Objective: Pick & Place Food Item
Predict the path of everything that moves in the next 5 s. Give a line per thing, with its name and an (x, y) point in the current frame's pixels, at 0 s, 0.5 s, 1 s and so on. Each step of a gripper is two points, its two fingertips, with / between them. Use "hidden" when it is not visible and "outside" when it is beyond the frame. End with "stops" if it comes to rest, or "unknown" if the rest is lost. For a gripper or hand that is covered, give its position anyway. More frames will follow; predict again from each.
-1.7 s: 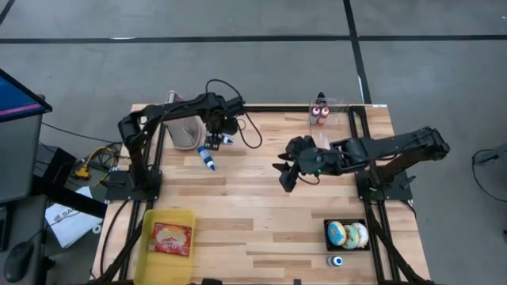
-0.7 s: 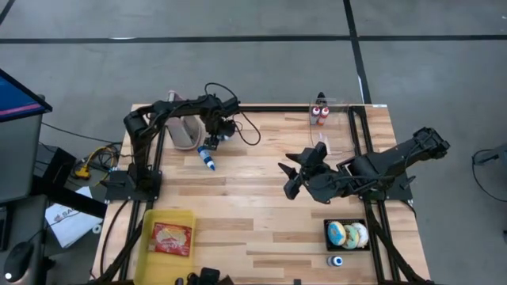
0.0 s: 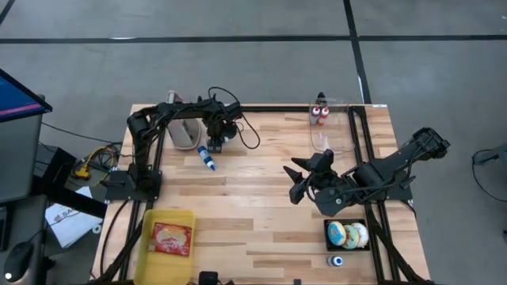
blue-capped small bottle: (219, 136) (227, 145) (235, 154) (240, 161) (240, 165) (242, 167) (242, 167) (241, 166) (241, 165) (249, 164) (275, 154)
robot's left gripper: (215, 138)/(215, 145) (221, 142)/(221, 147) (232, 146)/(231, 152) (238, 162)/(237, 170) (240, 164)/(238, 172) (242, 163)/(240, 171) (242, 163)/(240, 171) (242, 163)/(241, 171) (241, 156)/(241, 166) (230, 137)/(232, 152) (214, 130)/(217, 145)
robot's right gripper: (284, 167)/(291, 160) (287, 170)/(295, 163) (290, 169)/(296, 165) (267, 176)/(272, 166) (257, 182)/(260, 170) (248, 172)/(251, 161) (245, 171)/(248, 161) (245, 170)/(247, 163) (245, 167)/(247, 161) (248, 168)/(251, 162) (287, 148)/(291, 145)

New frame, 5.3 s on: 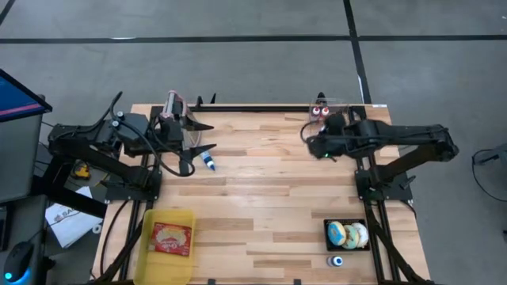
robot's left gripper: (214, 128)/(217, 143) (216, 128)/(218, 143) (216, 126)/(219, 140) (216, 125)/(219, 139) (216, 125)/(219, 139) (216, 125)/(219, 139) (216, 125)/(219, 139) (216, 125)/(219, 139) (216, 125)/(219, 139) (210, 140)/(212, 153) (201, 160)/(195, 171)
robot's right gripper: (320, 132)/(326, 130) (336, 124)/(341, 125) (332, 119)/(337, 120) (319, 120)/(323, 120) (315, 120)/(320, 120) (316, 119)/(320, 119) (315, 121)/(319, 121) (312, 122)/(317, 122) (310, 121)/(320, 120) (306, 122)/(315, 121) (307, 132)/(313, 129)

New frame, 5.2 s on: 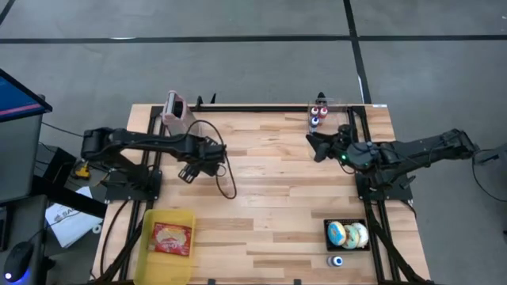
blue-capped small bottle: hidden hidden hidden (240, 164) (256, 159) (262, 159) (262, 160) (262, 158) (269, 156) (313, 147) (338, 141)
robot's left gripper: (205, 157)/(198, 167) (209, 155)/(202, 164) (210, 159)/(206, 166) (242, 165)/(240, 171) (267, 156)/(266, 164) (267, 158)/(266, 166) (267, 160)/(266, 167) (267, 160)/(265, 167) (255, 129)/(255, 142) (226, 115)/(227, 130) (223, 118)/(225, 132)
robot's right gripper: (307, 135)/(313, 133) (308, 142)/(314, 140) (310, 147)/(315, 144) (305, 156)/(310, 151) (280, 166)/(285, 156) (260, 164)/(267, 151) (260, 163)/(266, 153) (261, 161)/(264, 156) (266, 159)/(269, 154) (310, 148)/(316, 146) (338, 137)/(343, 138)

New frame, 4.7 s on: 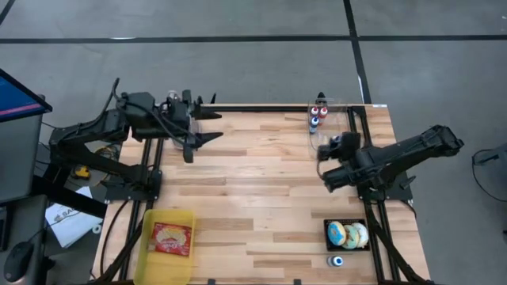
blue-capped small bottle: (334, 142) (339, 140) hidden hidden hidden hidden hidden hidden hidden (325, 127) (325, 127)
robot's left gripper: (222, 117)/(224, 132) (224, 115)/(226, 129) (227, 115)/(230, 129) (227, 114)/(230, 128) (227, 113)/(230, 127) (227, 113)/(230, 126) (227, 113)/(230, 126) (227, 113)/(230, 126) (227, 113)/(230, 126) (227, 113)/(230, 126) (218, 142)/(219, 155)
robot's right gripper: (330, 139)/(335, 139) (338, 131)/(343, 132) (332, 113)/(337, 113) (327, 113)/(332, 113) (326, 115)/(331, 115) (326, 119)/(331, 119) (324, 121)/(329, 121) (323, 121)/(327, 121) (321, 120)/(331, 119) (322, 114)/(332, 114) (316, 114)/(323, 112)

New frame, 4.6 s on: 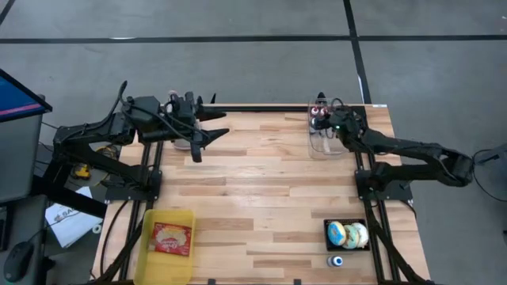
robot's left gripper: (227, 115)/(229, 128) (214, 149)/(215, 162) (211, 163)/(210, 176) (210, 170)/(208, 183) (206, 183)/(202, 197) (208, 195)/(203, 210) (220, 195)/(217, 209) (222, 191)/(219, 206) stops
robot's right gripper: (324, 112)/(334, 112) (312, 121)/(316, 118) (304, 155)/(304, 152) (290, 209)/(291, 205) (306, 242)/(313, 236) (332, 275)/(348, 269) (340, 267)/(354, 261) (337, 268)/(350, 260) (334, 265)/(344, 257) stops

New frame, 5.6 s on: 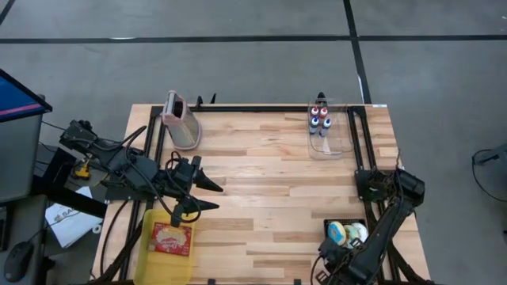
blue-capped small bottle: hidden hidden hidden (316, 125) (326, 127) (322, 135) (318, 136) (317, 136) (317, 136) (317, 136) hidden
robot's left gripper: (223, 191)/(219, 206) (221, 195)/(217, 210) (213, 207)/(208, 223) (221, 188)/(219, 203) (225, 177)/(224, 191) (226, 173)/(226, 187) (227, 169)/(227, 183) (227, 170)/(227, 183) (227, 170)/(227, 183) (197, 154)/(198, 165) (210, 168)/(210, 171)
robot's right gripper: (335, 265)/(340, 260) (302, 239)/(307, 234) (299, 159)/(304, 156) (319, 121)/(324, 120) (326, 121)/(331, 119) (324, 132)/(328, 130) (318, 134)/(322, 131) (315, 134)/(321, 131) (311, 127)/(318, 122) (293, 121)/(297, 116) (294, 145)/(296, 139)

